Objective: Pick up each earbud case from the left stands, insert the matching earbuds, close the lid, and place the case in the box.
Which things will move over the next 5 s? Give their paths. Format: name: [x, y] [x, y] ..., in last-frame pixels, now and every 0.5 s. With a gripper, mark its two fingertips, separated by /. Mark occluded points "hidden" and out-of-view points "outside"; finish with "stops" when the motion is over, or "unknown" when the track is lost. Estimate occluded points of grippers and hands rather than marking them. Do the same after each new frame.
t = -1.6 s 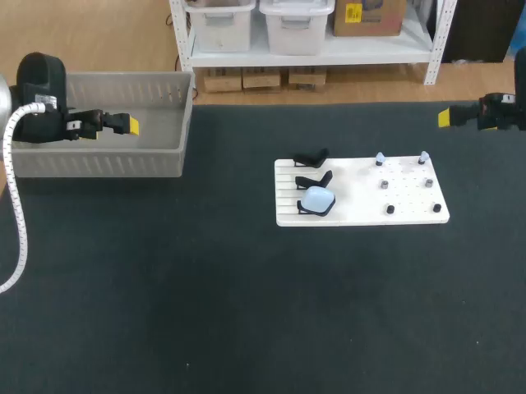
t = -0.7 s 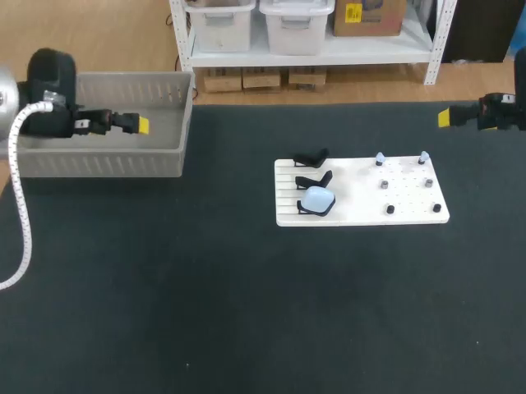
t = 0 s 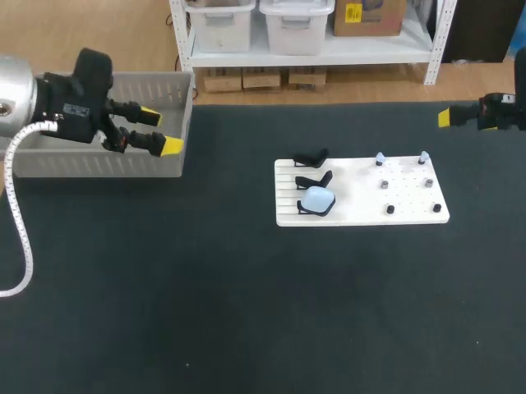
robot's left gripper: [159, 120]/[178, 145] [175, 122]/[182, 150] [197, 136]/[198, 170] [251, 145]/[247, 181] [270, 162]/[267, 196] [271, 167]/[269, 201] [279, 173]/[278, 208] [292, 177]/[292, 212] [302, 183]/[302, 217] [308, 190]/[307, 207] [312, 190]/[311, 207]

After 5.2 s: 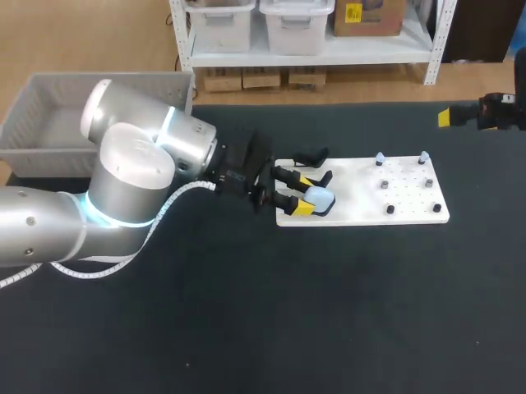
light blue earbud case: [318, 199] [318, 199] [318, 199] [318, 199] [320, 182] [327, 187] [334, 191] [336, 193] stops
robot's left gripper: [313, 191]/[312, 208] [315, 195]/[315, 211] [315, 195]/[315, 210] [315, 197]/[315, 207] [318, 179]/[317, 190] [330, 177]/[330, 189] [334, 187]/[335, 198] [335, 193]/[336, 204] stops
robot's right gripper: [441, 122]/[478, 125] [441, 122]/[478, 125] [441, 122]/[478, 125] [441, 122]/[478, 125] [441, 122]/[478, 125] [441, 122]/[478, 125] [441, 122]/[478, 125] [441, 122]/[478, 125] [428, 150]/[463, 146] [395, 191]/[429, 180] [354, 216]/[389, 204]

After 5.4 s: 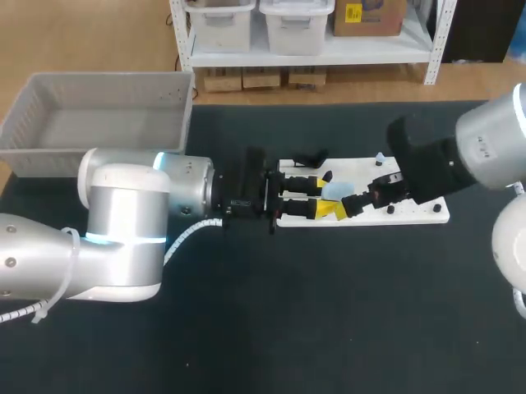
robot's right gripper: [339, 215]/[373, 204] [337, 212]/[372, 204] [337, 206]/[373, 201] [338, 201]/[374, 197] [347, 172]/[382, 165] [382, 131]/[419, 117] [397, 133]/[439, 114] [410, 139]/[456, 121] [411, 148]/[456, 133] [411, 148]/[456, 133] [412, 152]/[457, 136]

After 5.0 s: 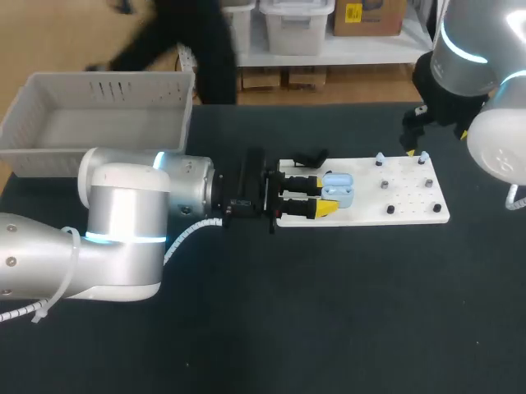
light blue earbud: [424, 156] [424, 156] [424, 156] [424, 156] [424, 156] [424, 156] [424, 156] [426, 155] [434, 148] [458, 140] [459, 136]
robot's right gripper: [412, 152]/[457, 136] [411, 161]/[445, 146] [417, 162]/[438, 153] [416, 162]/[435, 154] [415, 161]/[433, 154] [417, 161]/[431, 155] [419, 162]/[431, 157] [421, 160]/[429, 157] [430, 149]/[438, 146] [457, 140]/[466, 139] [456, 138]/[466, 137]

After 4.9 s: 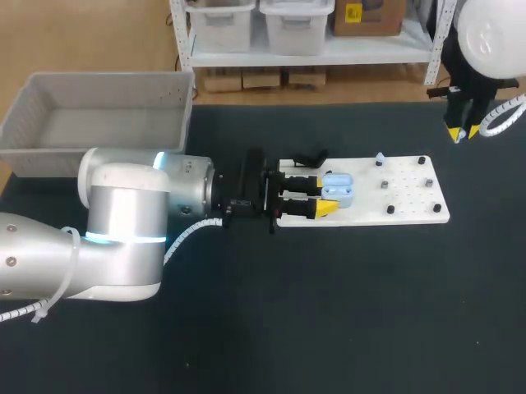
light blue earbud: [460, 135] [453, 136] [437, 144] [419, 156] [410, 162] [384, 173] [370, 180] [360, 184] [344, 187] [332, 189] [333, 186]
robot's right gripper: [456, 138]/[466, 137] [451, 133]/[461, 133] [427, 150]/[438, 150] [416, 160]/[427, 160] [408, 161]/[419, 162] [379, 176]/[390, 180] [364, 185]/[374, 190] [362, 184]/[372, 189] [344, 184]/[352, 191] [333, 188]/[341, 194] [332, 184]/[339, 190]

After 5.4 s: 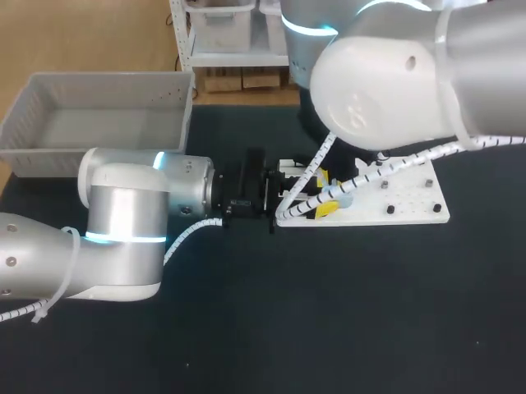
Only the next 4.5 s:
light blue earbud: [333, 185] [336, 184] [338, 185] [340, 186] [341, 189] stops
robot's right gripper: [335, 185]/[342, 191] [338, 184]/[345, 190] [339, 185]/[346, 190] [342, 186]/[349, 192] [342, 188]/[349, 194] [329, 170]/[354, 190] [377, 140]/[402, 154] [394, 135]/[422, 142] [386, 151]/[411, 156] [375, 156]/[400, 161]

